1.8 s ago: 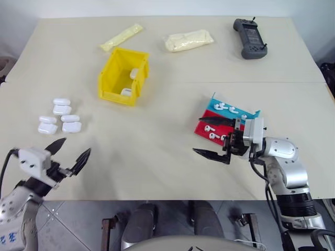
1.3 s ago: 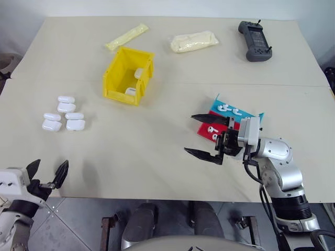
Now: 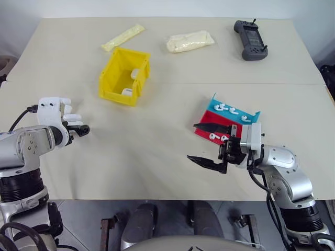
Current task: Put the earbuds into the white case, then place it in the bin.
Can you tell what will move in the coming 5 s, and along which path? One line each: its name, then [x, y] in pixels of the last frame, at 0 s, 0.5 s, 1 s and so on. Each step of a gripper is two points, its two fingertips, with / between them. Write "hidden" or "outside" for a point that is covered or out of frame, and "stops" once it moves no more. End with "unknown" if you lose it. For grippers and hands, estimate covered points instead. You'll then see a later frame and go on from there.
white earbud case: [73, 123] [80, 123] [113, 121] [176, 127] [204, 138] [200, 143] [198, 144] [198, 142] [197, 143] [195, 139] [193, 134]
white earbud: hidden hidden hidden [239, 149] [238, 147] hidden hidden hidden [239, 148] [234, 122] [204, 116]
red and blue tray: [227, 125] [225, 125] [228, 126] [231, 127] [229, 126] [232, 127] stops
left gripper: [62, 127]/[84, 128] [71, 126]/[91, 126] [107, 120]/[124, 128] [173, 117]/[184, 141] [202, 125]/[210, 156] [199, 131]/[207, 161] [197, 132]/[205, 161] [196, 131]/[204, 159] [195, 132]/[204, 160] [194, 129]/[202, 156] [192, 126]/[200, 152]
right gripper: [193, 125]/[186, 156] [194, 124]/[187, 154] [210, 123]/[200, 152] [254, 133]/[238, 157] [275, 131]/[256, 153] [251, 137]/[240, 153] [241, 142]/[236, 153] [241, 144]/[239, 151] [239, 145]/[236, 151] [234, 117]/[230, 123] [204, 110]/[199, 118]

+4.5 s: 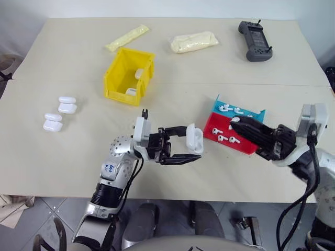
white earbud case: [195, 139] [193, 134] [193, 132] [193, 131] [193, 130] [188, 130] [187, 129] [189, 127] [190, 125] stops
white earbud: [234, 122] [204, 116] [200, 118] [197, 120] [196, 123] [191, 124] [189, 123] [191, 122] [193, 120] stops
left gripper: [194, 129]/[202, 156] [192, 126]/[200, 152] [191, 124]/[200, 150] [191, 123]/[199, 148] [191, 121]/[200, 147] [187, 121]/[196, 146] [186, 121]/[195, 145] [187, 119]/[197, 143] [187, 118]/[199, 141] stops
right gripper: [234, 117]/[230, 123] [204, 110]/[199, 118] [200, 112]/[195, 120] [203, 115]/[196, 125] [226, 119]/[214, 138] [267, 130]/[250, 150] [273, 111]/[258, 131] [259, 99]/[251, 120] [252, 106]/[251, 124] [255, 110]/[253, 125] [256, 115]/[255, 123]

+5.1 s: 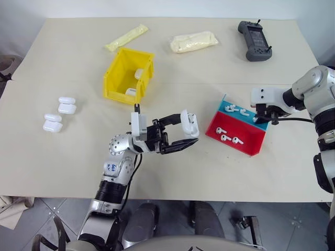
white earbud case: [189, 124] [190, 125] [191, 125] [190, 124] [190, 124] [191, 125] [190, 124] [170, 135] [173, 138] [159, 130] [117, 99]
white earbud: [256, 120] [251, 122] [235, 125] [213, 123] [205, 123] [198, 126] [195, 128] hidden hidden hidden hidden
left gripper: [187, 117]/[199, 139] [187, 117]/[199, 140] [188, 118]/[199, 141] [188, 117]/[199, 140] [188, 116]/[199, 139] [189, 118]/[199, 140] [188, 117]/[198, 139] [170, 126]/[175, 147] [172, 128]/[177, 148] [157, 122]/[165, 140] [111, 97]/[127, 104]
right gripper: [256, 117]/[255, 123] [252, 118]/[249, 124] [237, 121]/[232, 128] [216, 118]/[210, 125] [207, 118]/[201, 125] [200, 122]/[194, 129] [202, 121]/[198, 136] [198, 130]/[196, 135] [179, 133]/[178, 136] [204, 132]/[201, 140] [231, 115]/[218, 135]

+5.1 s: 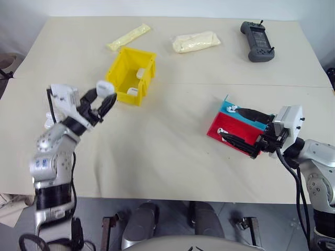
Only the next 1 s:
white earbud case: [105, 89] [120, 78] [123, 75]
left gripper: [99, 89]/[116, 94] [111, 68]/[131, 75] [105, 97]/[121, 113]
right gripper: [235, 109]/[219, 133] [230, 110]/[215, 134] [228, 115]/[214, 140]

